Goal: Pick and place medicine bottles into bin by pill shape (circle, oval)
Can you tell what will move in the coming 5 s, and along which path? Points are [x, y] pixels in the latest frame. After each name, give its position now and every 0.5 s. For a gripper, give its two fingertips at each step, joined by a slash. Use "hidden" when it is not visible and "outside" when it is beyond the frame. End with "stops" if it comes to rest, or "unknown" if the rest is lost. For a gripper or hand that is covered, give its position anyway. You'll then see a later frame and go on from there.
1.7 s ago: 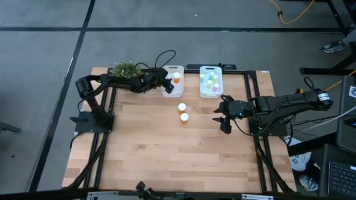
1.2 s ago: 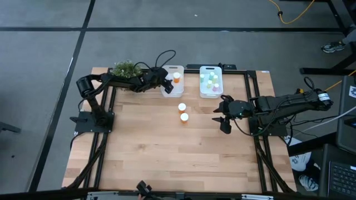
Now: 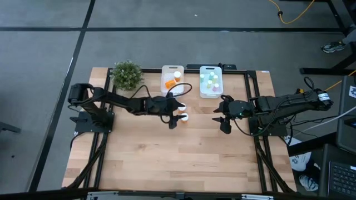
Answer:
robot's left gripper: [185, 106]/[186, 115] [187, 105]/[189, 114] [184, 99]/[187, 108] [166, 91]/[171, 101] [156, 99]/[159, 107] [147, 99]/[148, 108] [144, 100]/[145, 108] stops
robot's right gripper: [213, 119]/[214, 112] [209, 114]/[211, 107] [207, 115]/[209, 108] [203, 117]/[205, 111] [201, 118]/[203, 111] [201, 118]/[203, 112] [201, 118]/[203, 112] [201, 119]/[203, 112] [200, 118]/[202, 111] [195, 117]/[198, 108] [190, 111]/[193, 103]

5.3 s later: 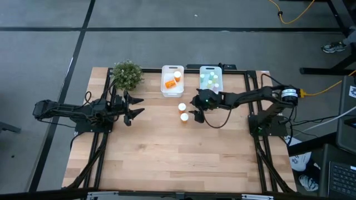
orange pill bottle with white cap: [182, 108] [180, 108] [180, 108] [178, 104] [176, 99] [176, 94] [178, 89] [180, 84] stops
robot's right gripper: [189, 112]/[191, 104] [182, 112]/[183, 103] [180, 111]/[180, 103] [179, 111]/[180, 102] [176, 107]/[177, 100] [176, 83]/[178, 77] [179, 82]/[181, 76] [178, 82]/[181, 75] [175, 84]/[178, 75] [190, 114]/[189, 105] [187, 123]/[185, 114]

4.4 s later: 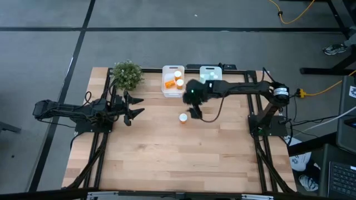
orange pill bottle with white cap: [183, 118] [183, 118] [183, 119] [183, 119] [180, 115] [174, 91] [174, 85] [174, 86] stops
robot's right gripper: [185, 109]/[185, 100] [188, 122]/[187, 113] [183, 123]/[182, 114] [181, 123]/[180, 114] [180, 121]/[180, 114] [171, 93]/[172, 85] [172, 85]/[173, 79] [172, 88]/[174, 82] [173, 89]/[174, 81] [174, 82]/[176, 75] [190, 96]/[190, 87]

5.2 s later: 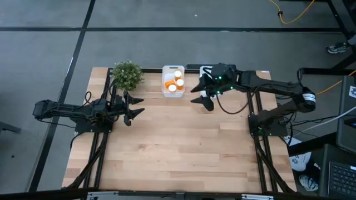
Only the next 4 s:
robot's right gripper: [191, 101]/[191, 92] [208, 120]/[206, 110] [230, 119]/[227, 108] [229, 125]/[225, 115] [226, 126]/[223, 116] stops

